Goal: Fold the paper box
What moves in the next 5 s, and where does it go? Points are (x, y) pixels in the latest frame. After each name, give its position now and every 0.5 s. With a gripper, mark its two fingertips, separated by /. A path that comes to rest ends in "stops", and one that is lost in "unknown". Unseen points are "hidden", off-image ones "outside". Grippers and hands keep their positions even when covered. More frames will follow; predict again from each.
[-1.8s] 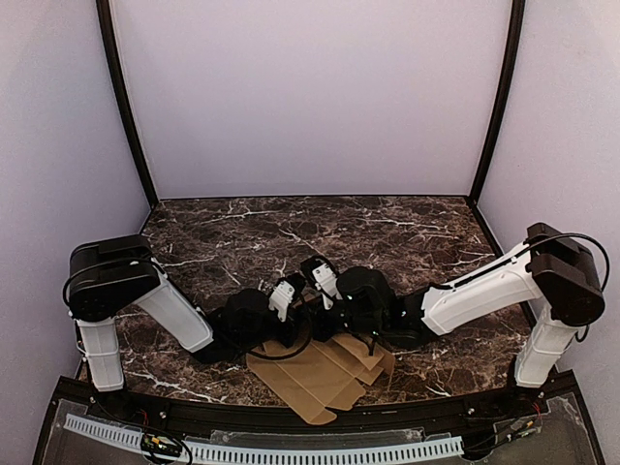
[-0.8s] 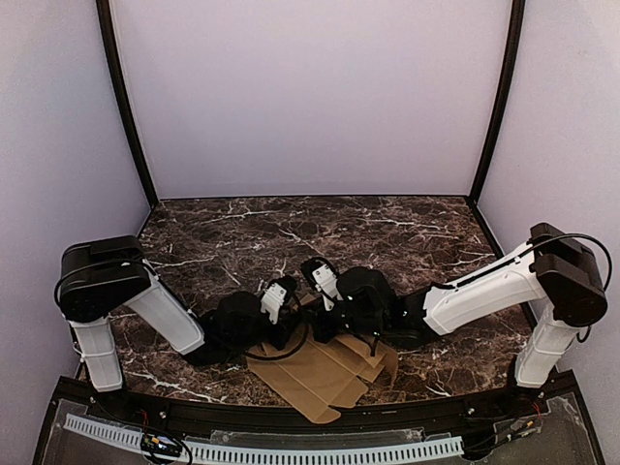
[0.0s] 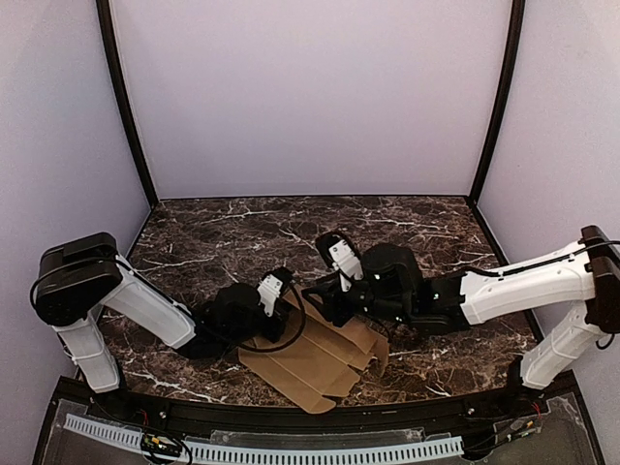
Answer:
brown cardboard box: (310, 347) (302, 334) (297, 328) (297, 328) (298, 327) (304, 323) (304, 316) (290, 298) (285, 291) stops
robot's left gripper: (290, 304)/(291, 305) (271, 300)/(272, 300) (263, 306)/(264, 306) (263, 307)/(264, 307) (266, 309)/(267, 309) (273, 313)/(274, 313) (273, 302)/(273, 302) (252, 282)/(253, 282) (256, 282)/(257, 282) (265, 285)/(265, 284) (267, 284)/(267, 284)
robot's right gripper: (303, 294)/(316, 284) (346, 288)/(351, 284) (353, 302)/(353, 302) (347, 297)/(347, 297) (343, 296)/(343, 296) (337, 287)/(337, 287) (343, 277)/(343, 277) (384, 288)/(384, 288) (358, 293)/(358, 293) (336, 279)/(336, 279) (325, 273)/(325, 273)

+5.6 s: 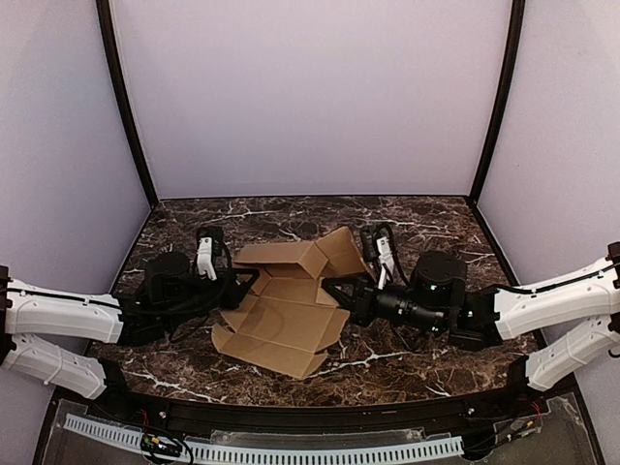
brown cardboard box: (287, 299) (283, 299) (273, 302) (268, 308) (268, 316) (266, 316) (263, 316) (259, 313) (258, 306) (258, 302) (262, 301)
robot's left gripper: (257, 273)/(258, 273) (253, 271)/(254, 271) (244, 270)/(245, 270) (244, 269)/(245, 270) (250, 272)/(250, 272) (248, 270)/(249, 271) (248, 266)/(249, 267) (245, 262)/(246, 263) (235, 255)/(236, 255) (230, 263)/(231, 263) (231, 266)/(232, 267)
robot's right gripper: (324, 283)/(324, 283) (328, 283)/(328, 283) (369, 286)/(371, 282) (374, 306)/(384, 282) (352, 316)/(357, 290) (338, 330)/(342, 304) (328, 335)/(333, 307) (322, 331)/(327, 305) (322, 320)/(328, 293) (308, 318)/(310, 311) (304, 335)/(304, 335)

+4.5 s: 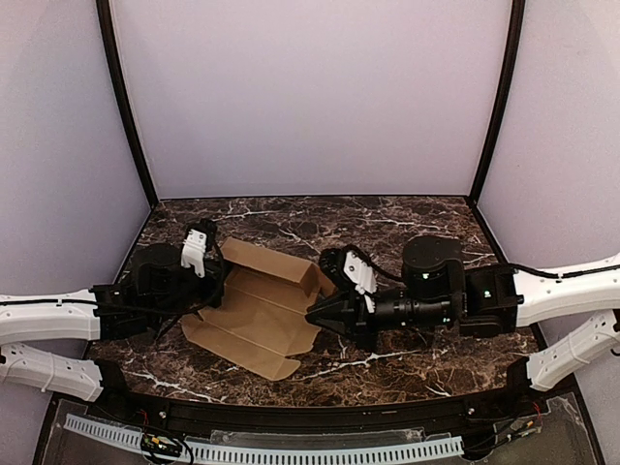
brown cardboard box: (258, 302) (262, 301) (271, 300) (282, 298) (273, 307) (265, 315) (258, 315) (251, 310) (249, 301) (253, 296) (257, 294)
robot's left gripper: (230, 263)/(231, 264) (231, 267)/(232, 267) (240, 275)/(240, 275) (255, 283)/(256, 282) (252, 280)/(252, 280) (240, 275)/(240, 275) (234, 273)/(234, 273) (230, 270)/(231, 271) (224, 272)/(225, 272) stops
robot's right gripper: (307, 319)/(308, 315) (304, 336)/(304, 336) (317, 331)/(318, 331) (317, 326)/(317, 326) (339, 317)/(340, 316) (365, 310)/(369, 285) (324, 325)/(332, 295) (297, 318)/(309, 291) (280, 294)/(299, 271) (280, 274)/(299, 258) (285, 259)/(302, 247)

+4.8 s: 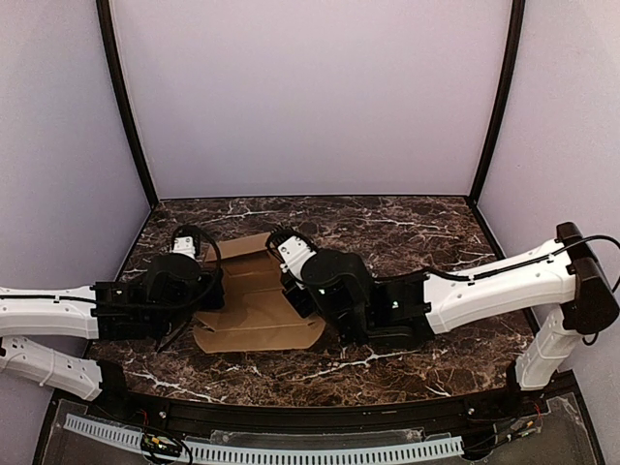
brown cardboard box: (256, 294) (259, 293) (262, 292) (268, 293) (278, 297) (279, 298) (271, 297) (270, 307) (276, 327) (285, 344) (297, 355)
robot's left gripper: (221, 273)/(222, 273) (221, 274)/(222, 274) (223, 273)/(224, 273) (225, 273)/(233, 272) (224, 279)/(243, 278) (229, 281)/(247, 281) (232, 277)/(234, 277) (232, 273)/(233, 273) (244, 277)/(245, 277) (283, 306)/(284, 307) (300, 309)/(301, 310)
robot's right gripper: (284, 267)/(302, 253) (289, 249)/(302, 240) (300, 233)/(302, 231) (302, 228)/(303, 227) (311, 236)/(312, 235) (311, 237)/(312, 237) (308, 241)/(309, 241) (276, 266)/(314, 241) (304, 315)/(333, 267) (318, 320)/(337, 277) (324, 298)/(325, 297)

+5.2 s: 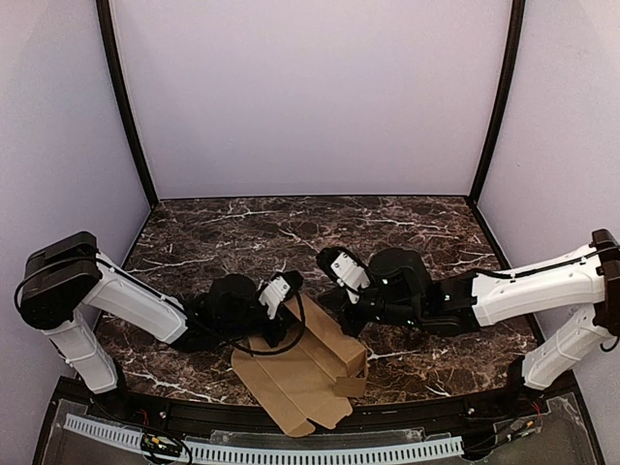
robot's left gripper: (303, 313)/(304, 314) (299, 316)/(303, 321) (290, 321)/(295, 327) (294, 320)/(295, 321) (296, 321)/(297, 322) (296, 320)/(297, 321) (298, 316)/(302, 320) (301, 317)/(302, 318) (300, 316)/(301, 317) (281, 307)/(282, 307) (267, 310)/(268, 310)
robot's right gripper: (320, 298)/(320, 298) (301, 288)/(301, 288) (295, 298)/(295, 298) (293, 303)/(293, 303) (292, 305)/(292, 305) (289, 307)/(290, 307) (289, 310)/(289, 310) (291, 310)/(291, 310) (302, 312)/(308, 308) (341, 297)/(354, 290) (367, 343)/(382, 326)

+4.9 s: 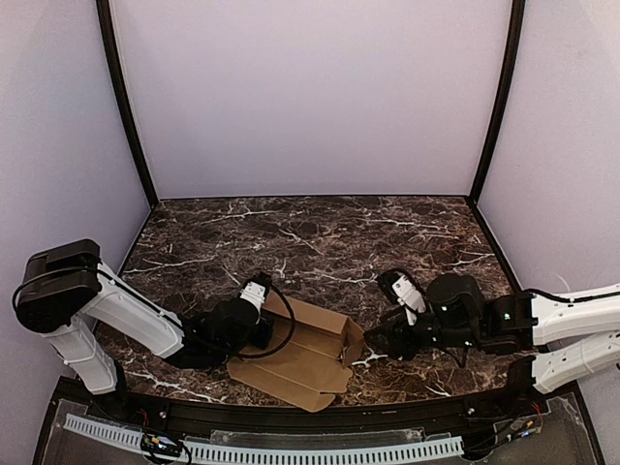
brown cardboard box: (295, 349) (295, 350) (294, 351) (294, 350) (298, 347) (300, 346) (302, 345) (306, 343) (307, 346) (311, 344) (318, 347)
robot's left gripper: (268, 309)/(269, 309) (266, 312)/(267, 313) (266, 313)/(267, 313) (262, 315)/(263, 315) (260, 318)/(261, 318) (257, 320)/(258, 320) (256, 321)/(257, 321) (258, 321)/(259, 321) (257, 322)/(270, 323) (242, 330)/(270, 336) (254, 322)/(275, 338)
robot's right gripper: (366, 334)/(381, 319) (358, 362)/(372, 342) (339, 358)/(350, 340) (328, 349)/(344, 332) (328, 329)/(344, 318) (328, 318)/(340, 312) (330, 316)/(337, 312) (334, 311)/(335, 311) (335, 310)/(336, 309) (331, 303)/(332, 302) (326, 302)/(326, 302)

